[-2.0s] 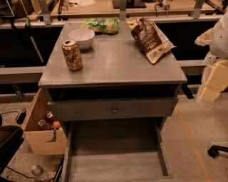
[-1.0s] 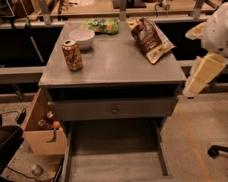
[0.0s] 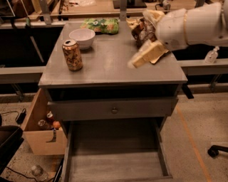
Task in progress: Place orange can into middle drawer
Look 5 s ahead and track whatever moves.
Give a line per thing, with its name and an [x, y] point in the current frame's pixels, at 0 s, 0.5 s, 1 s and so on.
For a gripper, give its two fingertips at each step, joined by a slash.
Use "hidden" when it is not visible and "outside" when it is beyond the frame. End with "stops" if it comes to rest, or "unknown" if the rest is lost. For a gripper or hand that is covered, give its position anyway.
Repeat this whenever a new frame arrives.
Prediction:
robot gripper: [130, 65]/[144, 12] [114, 52]/[132, 2] [113, 53]/[131, 4] [96, 65]/[118, 28] [84, 67]/[107, 37] [75, 65]/[99, 39] [66, 63]/[90, 40] [58, 60]/[83, 35] [56, 57]/[76, 36] [56, 54]/[70, 39] [56, 53]/[67, 40]

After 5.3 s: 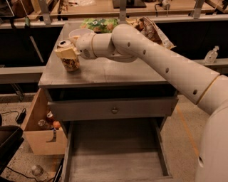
orange can: [69, 56] [70, 53] [64, 71] [70, 96] [107, 119] [128, 124] [135, 128] [130, 132] [114, 143] [102, 147] [98, 148]
robot gripper: [56, 52]/[65, 41] [55, 50]/[66, 37] [48, 72]/[60, 54] [54, 102]/[66, 82] [94, 125]/[103, 107] [118, 127]/[124, 112] [126, 129]/[131, 117] [121, 133]/[126, 121] [106, 145]/[111, 133] [95, 149]/[99, 137] [90, 151]/[94, 138]

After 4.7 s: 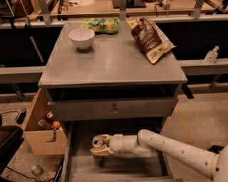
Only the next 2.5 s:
robot gripper: [91, 151]/[95, 138] [91, 152]/[95, 139] [92, 155]/[95, 141] [91, 155]/[94, 141] [91, 156]/[93, 141] [91, 157]/[93, 141]

